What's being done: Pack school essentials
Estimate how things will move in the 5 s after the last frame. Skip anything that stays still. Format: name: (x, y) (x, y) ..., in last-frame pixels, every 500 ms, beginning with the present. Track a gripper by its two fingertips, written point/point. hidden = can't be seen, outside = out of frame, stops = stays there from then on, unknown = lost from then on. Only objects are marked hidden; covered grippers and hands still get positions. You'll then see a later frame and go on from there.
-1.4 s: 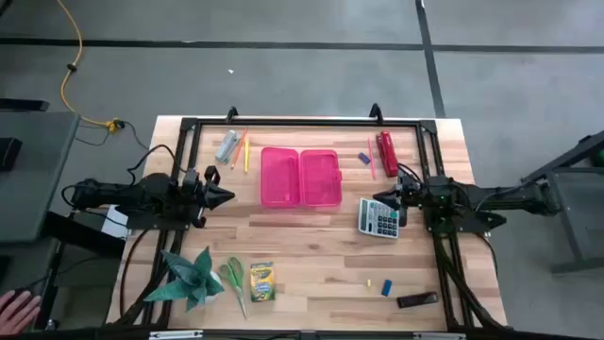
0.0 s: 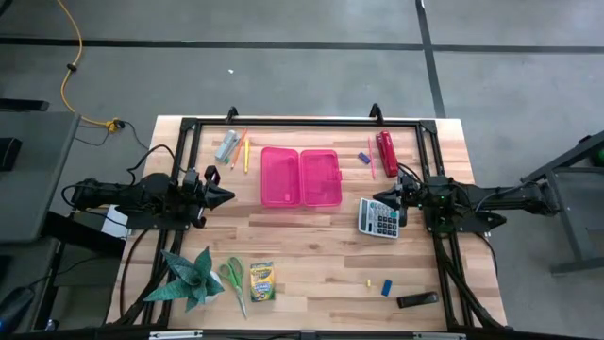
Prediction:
robot's left gripper: (235, 197)/(235, 197) (235, 197)/(235, 197) (228, 164)/(228, 164) (241, 155)/(241, 155) (255, 167)/(255, 167) (250, 160)/(250, 160) (255, 160)/(255, 160) (259, 171)/(259, 173) (260, 232)/(258, 244) (258, 260)/(258, 272) (262, 264)/(261, 276)
robot's right gripper: (373, 197)/(373, 197) (373, 197)/(373, 197) (373, 197)/(373, 197) (373, 197)/(373, 197) (374, 188)/(374, 188) (407, 146)/(407, 146) (375, 143)/(375, 143) (366, 146)/(366, 146) (366, 146)/(366, 146) (366, 152)/(366, 152) (366, 152)/(366, 152)

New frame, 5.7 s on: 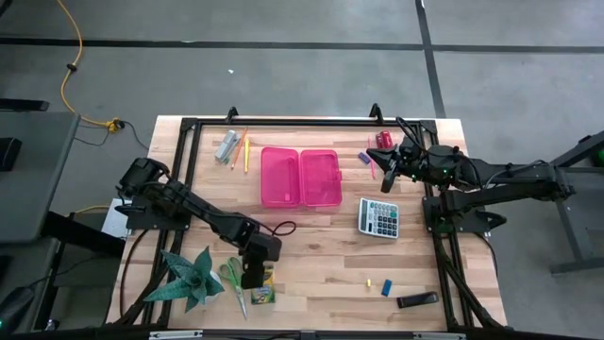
yellow crayon box: (262, 284) (273, 232) (284, 180) (286, 161) (281, 163) (279, 165) stops
green scissors: (235, 283) (235, 283) (235, 283) (235, 283) (235, 283) (235, 283) (235, 283) (235, 283) (235, 283) (235, 283) (244, 274)
robot's left gripper: (260, 273)/(260, 279) (262, 270)/(262, 271) (280, 195)/(280, 195) (269, 161)/(269, 161) (269, 162)/(269, 162) (268, 162)/(270, 162) (272, 148)/(279, 149) (258, 153)/(257, 164) (269, 169)/(267, 180) (255, 243)/(248, 252) (244, 257)/(236, 264)

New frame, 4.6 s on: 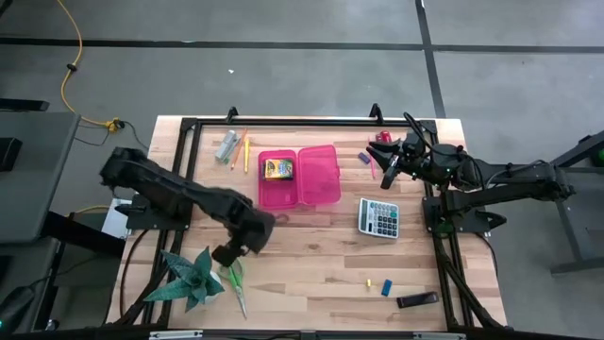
green scissors: (235, 283) (246, 272) (256, 261) (267, 249) (273, 194) (278, 149) (281, 173) (278, 179) (276, 182) (274, 186) (274, 188)
robot's left gripper: (249, 248)/(242, 256) (245, 257)/(238, 264) (245, 257)/(244, 258) (263, 228)/(263, 228) (271, 144)/(271, 144) (271, 150)/(271, 150) (265, 181)/(265, 181) (259, 191)/(259, 191) (256, 193)/(256, 193) (253, 194)/(253, 194) (255, 195)/(259, 196)

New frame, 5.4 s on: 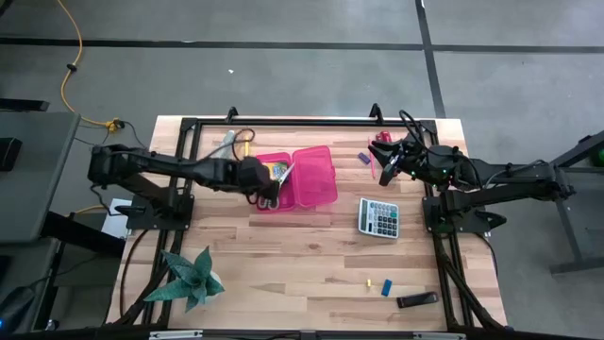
robot's left gripper: (261, 184)/(268, 185) (268, 137)/(273, 141) (257, 135)/(257, 138) (262, 139)/(262, 139) (261, 137)/(261, 137) stops
robot's right gripper: (369, 146)/(372, 143) (353, 164)/(355, 160) (312, 172)/(312, 172) (298, 171)/(298, 171) (291, 166)/(291, 166) (296, 159)/(296, 159) (295, 167)/(295, 167) (286, 161)/(286, 161) (297, 164)/(297, 164) (291, 167)/(291, 167) (283, 165)/(283, 165)

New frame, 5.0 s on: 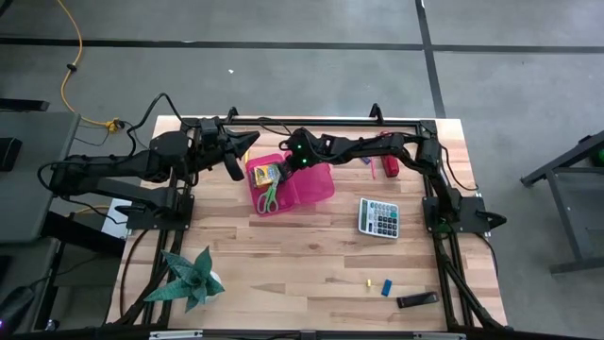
robot's left gripper: (259, 133)/(259, 133) (259, 133)/(259, 133) (259, 133)/(259, 133) (261, 141)/(261, 141) (260, 140)/(260, 140) (260, 140)/(260, 140) (260, 140)/(260, 140) (272, 149)/(272, 149) (287, 152)/(287, 152) stops
robot's right gripper: (283, 165)/(283, 165) (284, 165)/(284, 165) (281, 165)/(281, 165) (284, 175)/(284, 175) (280, 173)/(280, 173) (272, 168)/(272, 168) (315, 144)/(315, 144) (351, 149)/(351, 149) (363, 145)/(363, 145) (367, 146)/(369, 145) (370, 167)/(381, 163)

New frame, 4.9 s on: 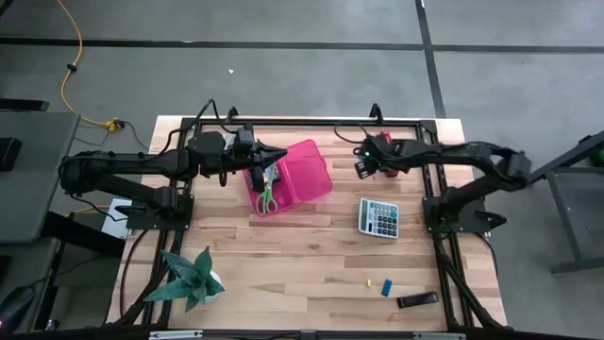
pink pencil: (371, 159) (371, 159) (371, 159) (345, 126) (317, 146) (301, 159) (291, 156) (277, 149) (260, 165) (255, 181) (254, 185)
robot's left gripper: (287, 152)/(287, 152) (287, 151)/(287, 152) (287, 152)/(287, 152) (284, 145)/(284, 145) (290, 145)/(292, 157) (305, 151)/(306, 164) (303, 154)/(303, 155) (291, 149)/(291, 149) (254, 165)/(254, 165) (254, 173)/(254, 173) (249, 177)/(249, 177)
robot's right gripper: (369, 165)/(379, 161) (370, 170)/(378, 168) (375, 171)/(376, 171) (349, 143)/(349, 143) (319, 163)/(319, 163) (302, 176)/(302, 176) (301, 173)/(301, 173) (309, 165)/(311, 161) (326, 153)/(333, 144) stops

